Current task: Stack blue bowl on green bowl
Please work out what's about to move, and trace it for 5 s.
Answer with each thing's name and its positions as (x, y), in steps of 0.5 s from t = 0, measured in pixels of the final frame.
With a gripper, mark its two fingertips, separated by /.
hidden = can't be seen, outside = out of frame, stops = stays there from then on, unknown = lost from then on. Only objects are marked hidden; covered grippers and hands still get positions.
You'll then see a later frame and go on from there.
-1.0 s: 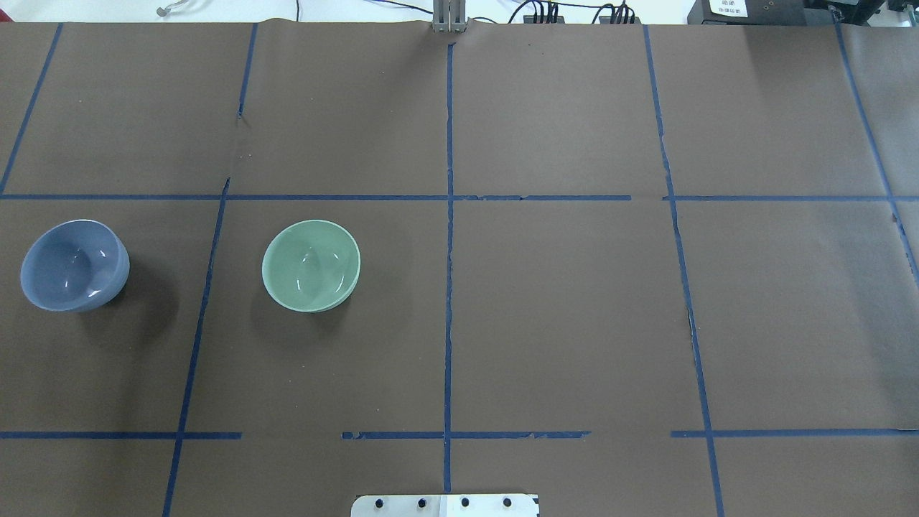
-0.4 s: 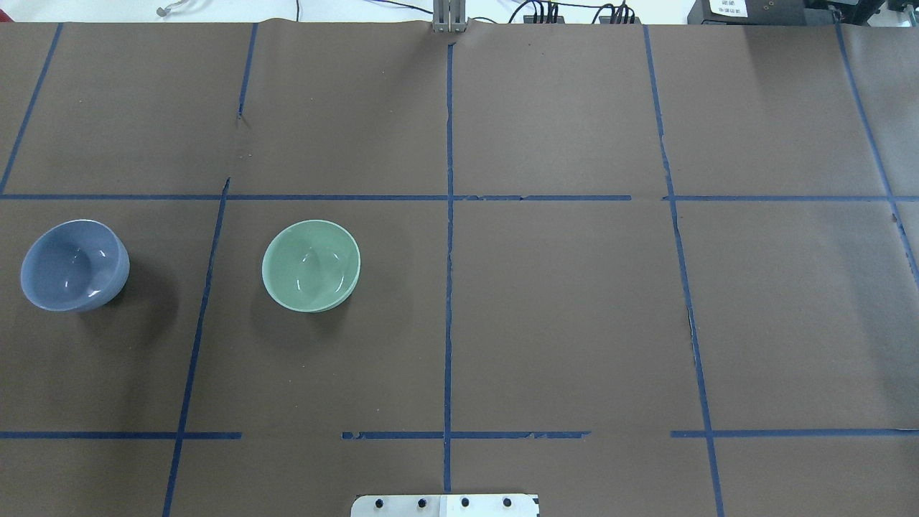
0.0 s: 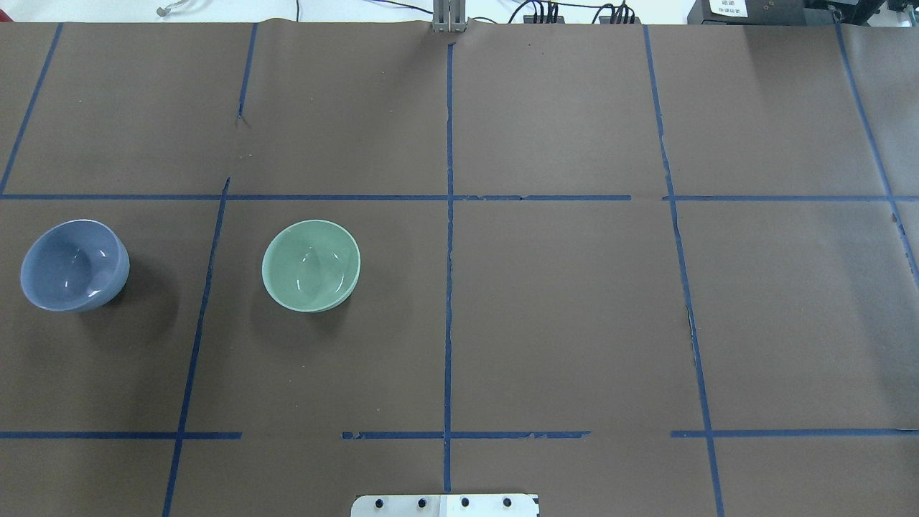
blue bowl: (75, 266) (75, 266) (75, 266) (76, 266) (78, 266) (94, 249) (112, 217) (147, 195) (284, 234) (306, 247) (309, 255)
robot's left gripper: outside outside outside/(31, 241) (14, 268)/(64, 264) (40, 267)/(54, 266) (54, 264)/(56, 264) (27, 219)/(30, 219) (104, 214)/(107, 213) (238, 251)/(241, 250) (265, 263)/(268, 262) (261, 262)/(264, 261)

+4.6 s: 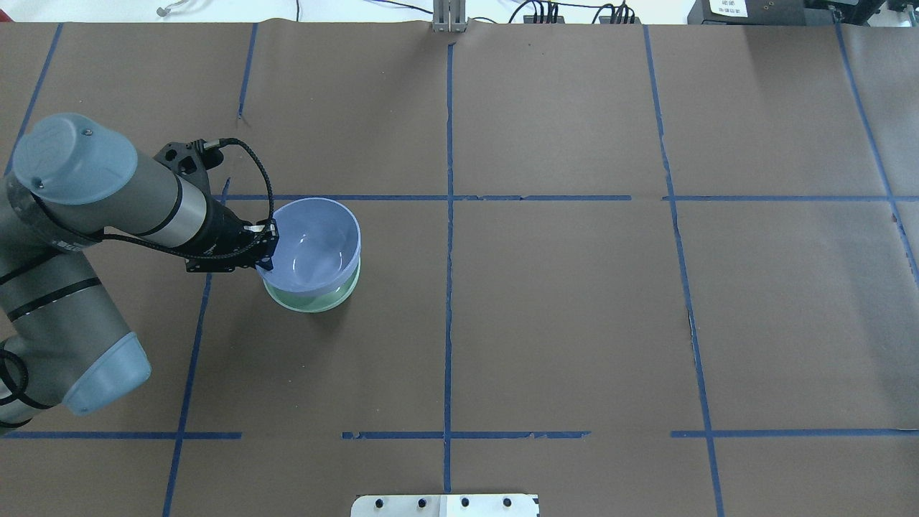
robot's left gripper: (265, 263)/(267, 262) (261, 262)/(263, 261) (243, 266)/(269, 258) (226, 265)/(280, 248) (144, 184)/(203, 182) outside/(24, 152) outside outside outside stops

